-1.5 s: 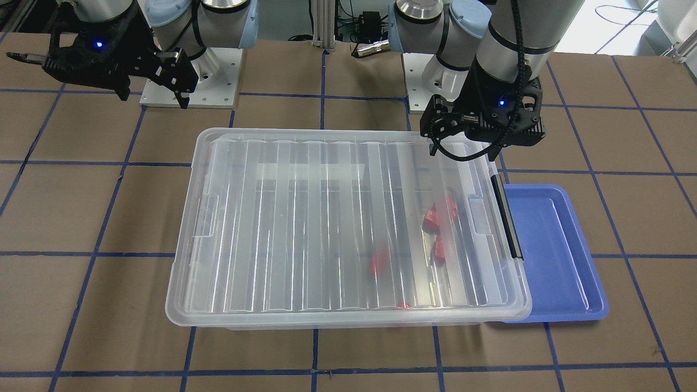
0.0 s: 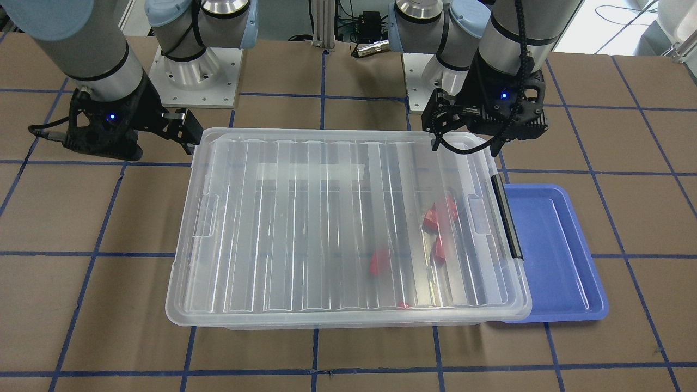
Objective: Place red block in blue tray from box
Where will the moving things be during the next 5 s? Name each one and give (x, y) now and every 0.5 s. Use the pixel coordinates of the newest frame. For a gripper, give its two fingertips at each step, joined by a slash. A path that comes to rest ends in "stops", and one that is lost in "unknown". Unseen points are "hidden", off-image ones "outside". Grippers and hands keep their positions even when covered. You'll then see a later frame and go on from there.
clear plastic box lid: (344, 223) (344, 223) (344, 223) (344, 223) (321, 223) (296, 223) (272, 222) (254, 222) (237, 221) (225, 221) (221, 221)
robot's left gripper: (489, 153)/(436, 148) (488, 154)/(435, 149) (488, 154)/(435, 149) (490, 152)/(436, 148) (490, 155)/(436, 151) (486, 144)/(434, 139) (482, 129)/(432, 124) (486, 152)/(434, 148) (479, 172)/(430, 167) (474, 188)/(426, 180) (460, 215)/(417, 205)
robot's right gripper: (189, 148)/(138, 140) (195, 182)/(146, 175) (196, 207)/(148, 200) (194, 217)/(146, 210) (175, 218)/(126, 211) (144, 219)/(93, 213) (119, 216)/(65, 212) (89, 213)/(33, 212) (77, 212)/(19, 212) (62, 210)/(4, 209) (59, 205)/outside

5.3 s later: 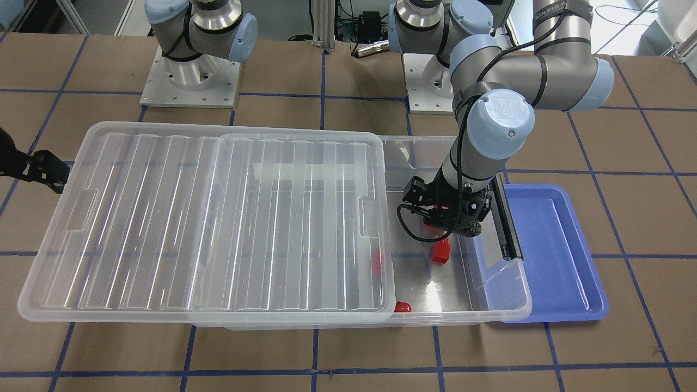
red block: (440, 249) (440, 249) (440, 249) (440, 249) (440, 249) (440, 249) (440, 249) (442, 246) (445, 239) (448, 233) (476, 235)
robot's left gripper: (456, 221)/(415, 210) (453, 230)/(414, 220) (456, 236)/(417, 226) (454, 241)/(415, 233) (451, 250)/(414, 242) (451, 251)/(414, 243) (444, 251)/(419, 245) (439, 252)/(425, 249) (443, 251)/(428, 249) (452, 233)/(436, 231) (494, 217)/(478, 216)
robot's right gripper: (58, 188)/outside (66, 152)/(3, 147) (71, 150)/(9, 145) (69, 149)/(7, 143) (66, 148)/(5, 141) (65, 148)/(4, 140) (65, 148)/(3, 140) (62, 147)/outside stops

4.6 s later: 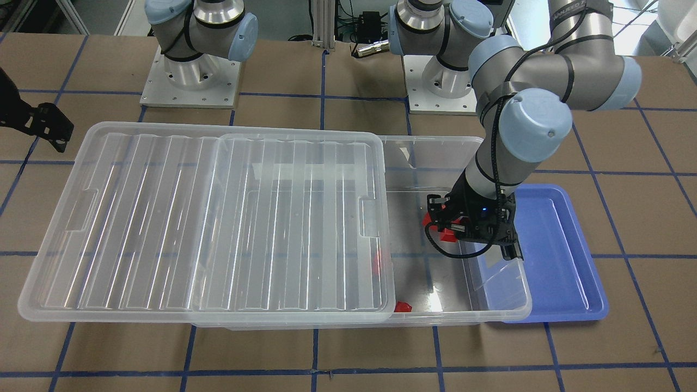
red block: (449, 232) (482, 235) (515, 238) (548, 242) (545, 245) (540, 248) (534, 251) stops
robot's left gripper: (457, 230)/(441, 228) (505, 216)/(489, 215) (557, 221)/(542, 218) (553, 241)/(540, 238) (550, 246)/(532, 244) (580, 224)/(542, 218) (538, 191)/(487, 185) (498, 147)/(441, 137) (480, 149)/(425, 135) (501, 129)/(446, 121) (512, 119)/(457, 114)
robot's right gripper: (60, 147)/outside (59, 147)/outside (58, 148)/outside (59, 151)/outside (63, 155)/(3, 145) (61, 161)/(0, 151) (64, 171)/(6, 162) (40, 180)/outside (43, 192)/outside (49, 199)/outside (57, 204)/(6, 196)

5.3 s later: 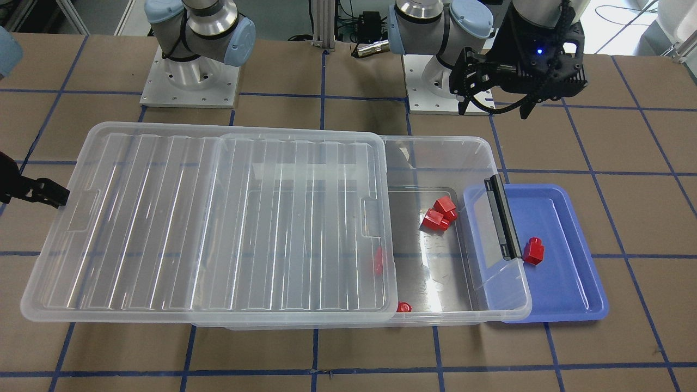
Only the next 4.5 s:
clear plastic box lid: (224, 221) (253, 222) (282, 223) (308, 223) (324, 223) (331, 223) (337, 223) stops
robot's left gripper: (520, 115)/(464, 111) (523, 114)/(466, 111) (527, 115)/(470, 111) (522, 119)/(466, 116) (512, 128)/(459, 124) (508, 131)/(456, 127) (512, 142)/(459, 138) stops
robot's right gripper: (62, 204)/(12, 197) (82, 207)/(32, 200) (113, 211)/(64, 202) (148, 214)/(100, 202) (163, 212)/(117, 200) (169, 212)/(123, 201) (174, 211)/(129, 201) (176, 211)/(130, 201) (155, 181)/(105, 170) (169, 139)/(117, 129)

